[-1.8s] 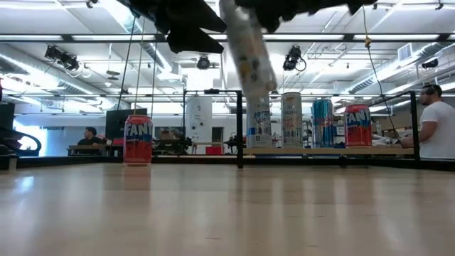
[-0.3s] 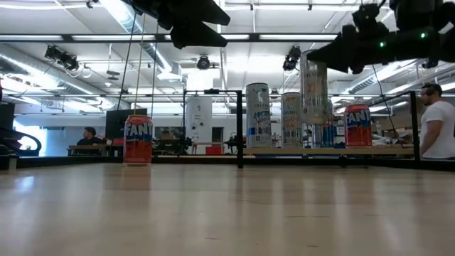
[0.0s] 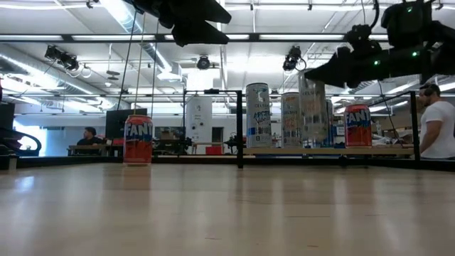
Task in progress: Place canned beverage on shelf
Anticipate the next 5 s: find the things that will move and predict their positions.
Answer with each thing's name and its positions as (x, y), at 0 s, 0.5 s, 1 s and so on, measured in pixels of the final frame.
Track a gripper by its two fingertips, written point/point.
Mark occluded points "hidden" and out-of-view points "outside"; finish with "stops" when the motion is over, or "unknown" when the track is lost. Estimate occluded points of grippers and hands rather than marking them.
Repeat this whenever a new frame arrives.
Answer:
silver Celsius can: (313, 105) (306, 113) (301, 115) stops
robot's left gripper: (228, 41)/(230, 22) (229, 39)/(231, 22) (229, 40)/(231, 22) (229, 40)/(230, 22) (229, 39)/(230, 23) (229, 39)/(230, 23) (227, 42)/(228, 27) (226, 46)/(226, 30) (226, 45)/(226, 30) (222, 31)/(215, 4) outside
robot's right gripper: (305, 74)/(310, 78) (297, 85)/(303, 88) (294, 89)/(300, 92) (294, 91)/(300, 93) (293, 91)/(300, 94) (290, 88)/(297, 92) (292, 64)/(297, 74) (313, 5)/(301, 23) outside outside outside

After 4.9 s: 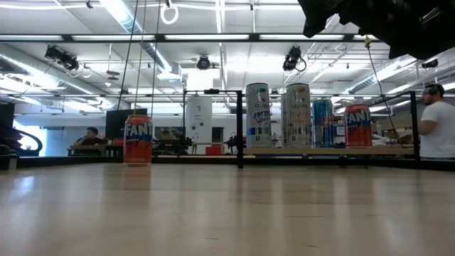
robot's left gripper: outside outside outside outside outside outside outside outside outside outside (36, 93)/outside

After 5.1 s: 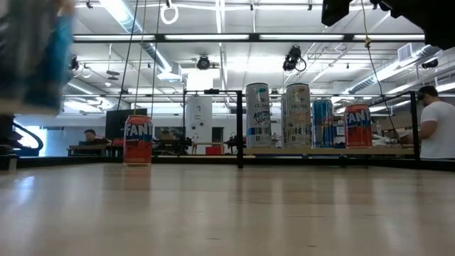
slim blue can: (33, 44) (168, 10) (227, 16) (234, 25) (240, 33) (239, 36) (239, 40) (245, 39) (261, 37) (277, 35) (310, 53)
robot's left gripper: (67, 72)/outside (197, 12)/outside (241, 31)/(237, 0) (249, 54)/(249, 34) (247, 65)/(247, 47) (246, 71)/(245, 56) (244, 75)/(244, 60) (244, 75)/(245, 60) (246, 75)/(249, 56) (242, 57)/(244, 34) (240, 45)/(238, 21)
robot's right gripper: outside outside outside outside outside outside/(238, 14) outside/(232, 33) (237, 3)/(235, 29) (237, 9)/(235, 27) (263, 4)/(264, 19) (300, 28)/(307, 34)

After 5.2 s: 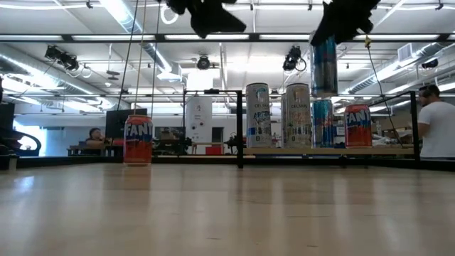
slim blue can: (323, 63) (335, 96) (335, 110) (332, 119) stops
robot's left gripper: (244, 29)/(237, 3) (250, 4)/outside (250, 7)/outside (250, 7)/outside (248, 10)/outside (247, 12)/outside (246, 12)/outside (245, 26)/outside (246, 42)/(248, 18) (247, 43)/(251, 18) (234, 66)/(238, 53)
robot's right gripper: (313, 44)/(322, 49) (323, 78)/(335, 81) (325, 95)/(338, 98) (321, 104)/(333, 105) (320, 105)/(332, 107) (320, 106)/(335, 107) (319, 102)/(334, 103) (315, 71)/(324, 82) (315, 59)/(318, 76) (316, 54)/(317, 73) (317, 57)/(315, 77)

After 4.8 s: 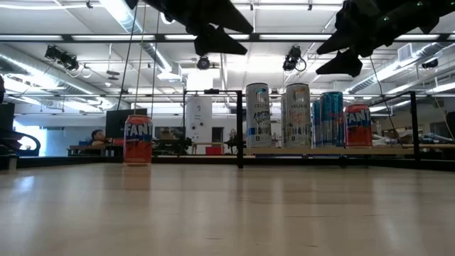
red Fanta can: (138, 140) (138, 140) (138, 140) (138, 140) (138, 140) (138, 140) (140, 140) (141, 140) (141, 139) (141, 138) (150, 134)
robot's left gripper: (246, 52)/(252, 33) (196, 95)/(198, 86) (158, 94)/(162, 88) (142, 102)/(150, 98) (137, 108)/(148, 106) (136, 116)/(147, 115) (138, 123)/(149, 122) (138, 124)/(148, 123) (137, 122)/(146, 120) (141, 117)/(149, 113) (152, 113)/(158, 107)
robot's right gripper: (317, 53)/(317, 73) (312, 61)/(310, 80) (303, 72)/(300, 91) (304, 62)/(298, 82) (306, 64)/(299, 84) (306, 65)/(300, 85) (306, 65)/(300, 85) (306, 65)/(300, 85) (304, 69)/(299, 87) (303, 68)/(299, 86) (300, 64)/(297, 83)

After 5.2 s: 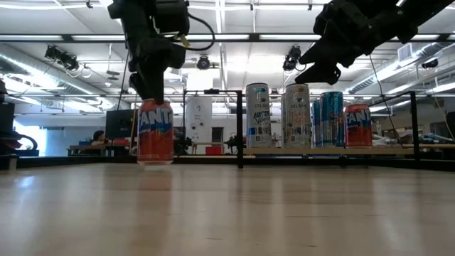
red Fanta can: (155, 132) (167, 127) (172, 124) (183, 118) (200, 130) (231, 152) (256, 153) (281, 153) (293, 153) (281, 153) (273, 153)
robot's left gripper: (155, 110)/(161, 103) (165, 103)/(169, 93) (169, 101)/(174, 89) (182, 96)/(187, 83) (190, 89)/(193, 74) (183, 91)/(186, 76) (190, 98)/(191, 79) (211, 122)/(215, 111) (242, 103)/(244, 87) (237, 108)/(232, 88) (240, 129)/(224, 119)
robot's right gripper: (300, 62)/(296, 81) (298, 47)/(291, 69) (290, 61)/(283, 79) (257, 61)/(253, 82) (225, 78)/(226, 95) (230, 83)/(222, 104) (289, 88)/(253, 100) (340, 91)/(292, 117) (324, 118)/(313, 142) (299, 112)/(295, 136) (311, 108)/(304, 138)

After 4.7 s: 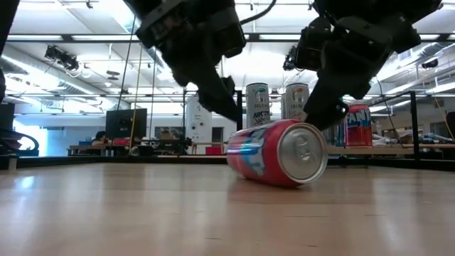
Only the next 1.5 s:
red Fanta can: (277, 153) (271, 153) (265, 153) (259, 153)
robot's left gripper: (238, 119)/(224, 97) (235, 132)/(213, 126) (245, 123)/(216, 129) (255, 103)/(233, 108)
robot's right gripper: (304, 113)/(299, 138) (313, 106)/(305, 138) (312, 102)/(303, 135) (308, 98)/(298, 131)

